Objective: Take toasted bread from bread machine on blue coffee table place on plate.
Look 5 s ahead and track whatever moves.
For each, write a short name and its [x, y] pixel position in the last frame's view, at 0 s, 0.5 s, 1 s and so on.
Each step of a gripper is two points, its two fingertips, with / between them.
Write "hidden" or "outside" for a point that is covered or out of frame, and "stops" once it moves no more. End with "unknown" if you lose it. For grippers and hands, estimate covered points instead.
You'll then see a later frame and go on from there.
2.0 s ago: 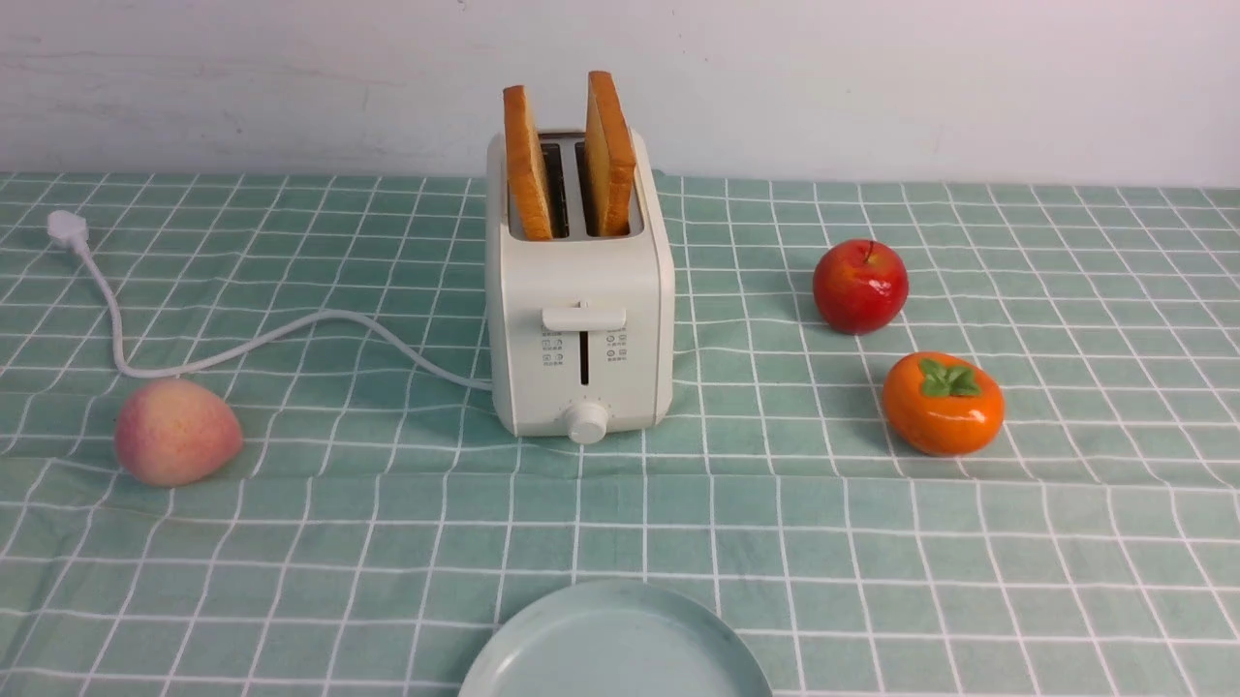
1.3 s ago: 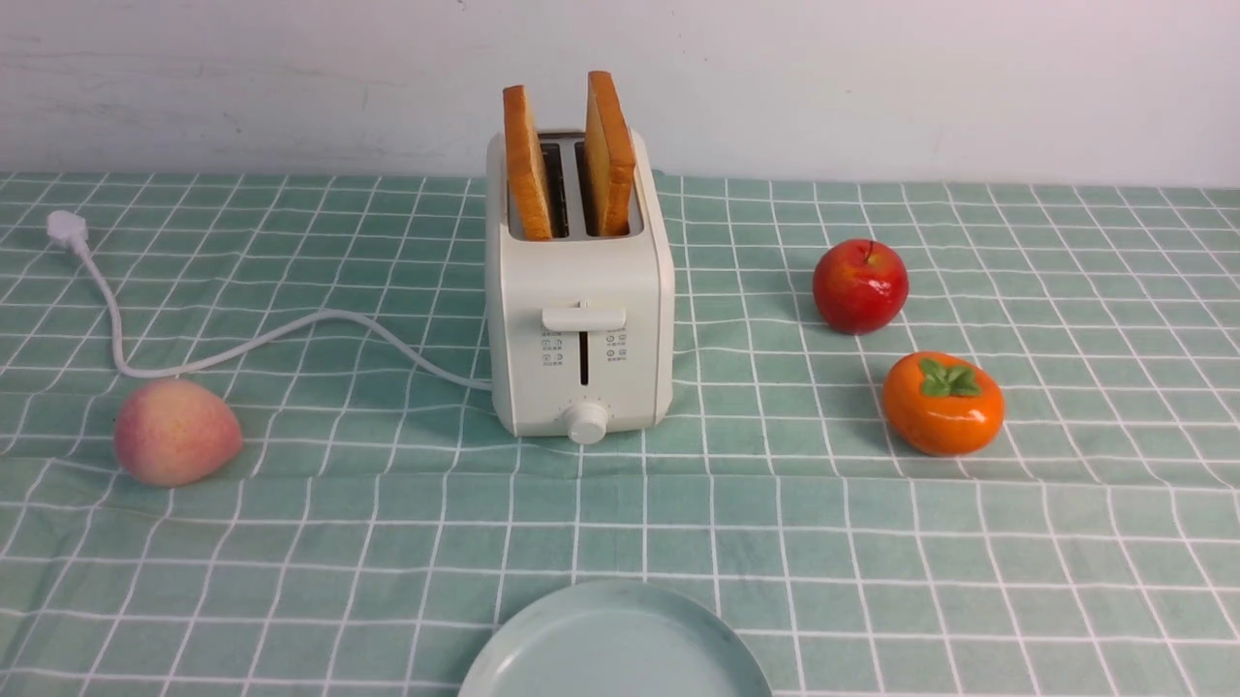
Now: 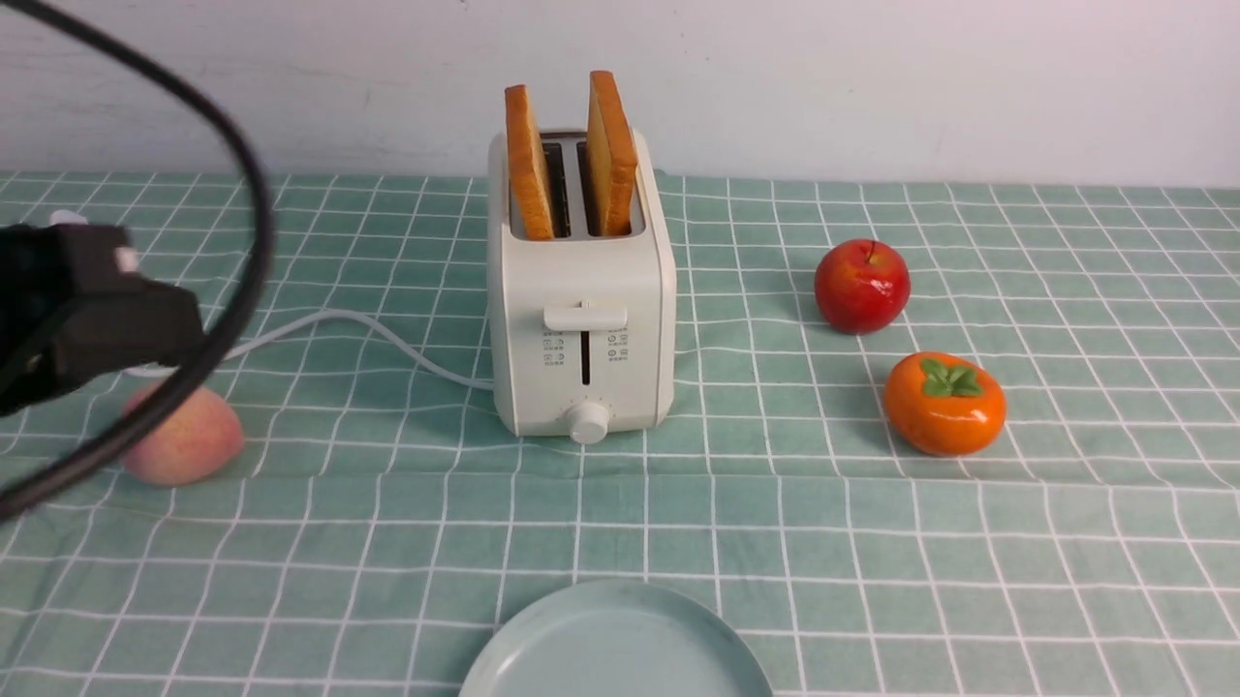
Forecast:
toast slice: [527, 170] [527, 170] [490, 108] [453, 45] [488, 192] [609, 582] [618, 653] [608, 666] stops
toast slice: [610, 161] [610, 161] [609, 161] [607, 161] [600, 161] [587, 161] [587, 161] [588, 160] [591, 156] [595, 153] [595, 233]
robot's left gripper: [184, 323]/[184, 323] [432, 201]/[432, 201] [481, 150]/[551, 151] [472, 116]/[487, 116] outside [560, 626]/[574, 623] outside [322, 534]/[322, 534] [106, 515]/[106, 515] outside outside
robot's right gripper: outside outside outside outside outside outside outside [1064, 248]/[1071, 250] [691, 157]/[718, 152] [559, 179]/[622, 166] [661, 1]/outside

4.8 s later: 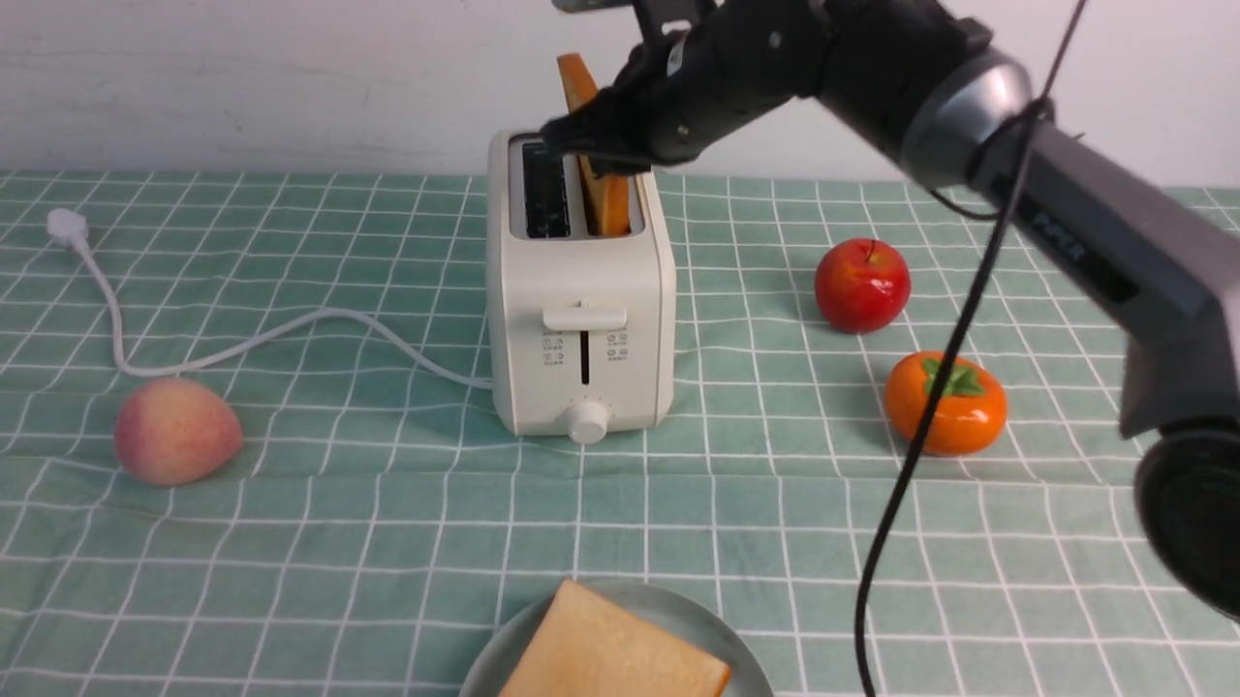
toast slice: [597, 151] [592, 357] [587, 562] [583, 664] [611, 670] [622, 672] stops
robot's left gripper: outside outside outside outside outside outside outside [37, 655]/[37, 655] outside outside outside
robot's right gripper: [597, 152]/[614, 148] outside [711, 648]/[725, 641] [619, 643]/[660, 634] [851, 405]/[892, 388] outside outside outside stops

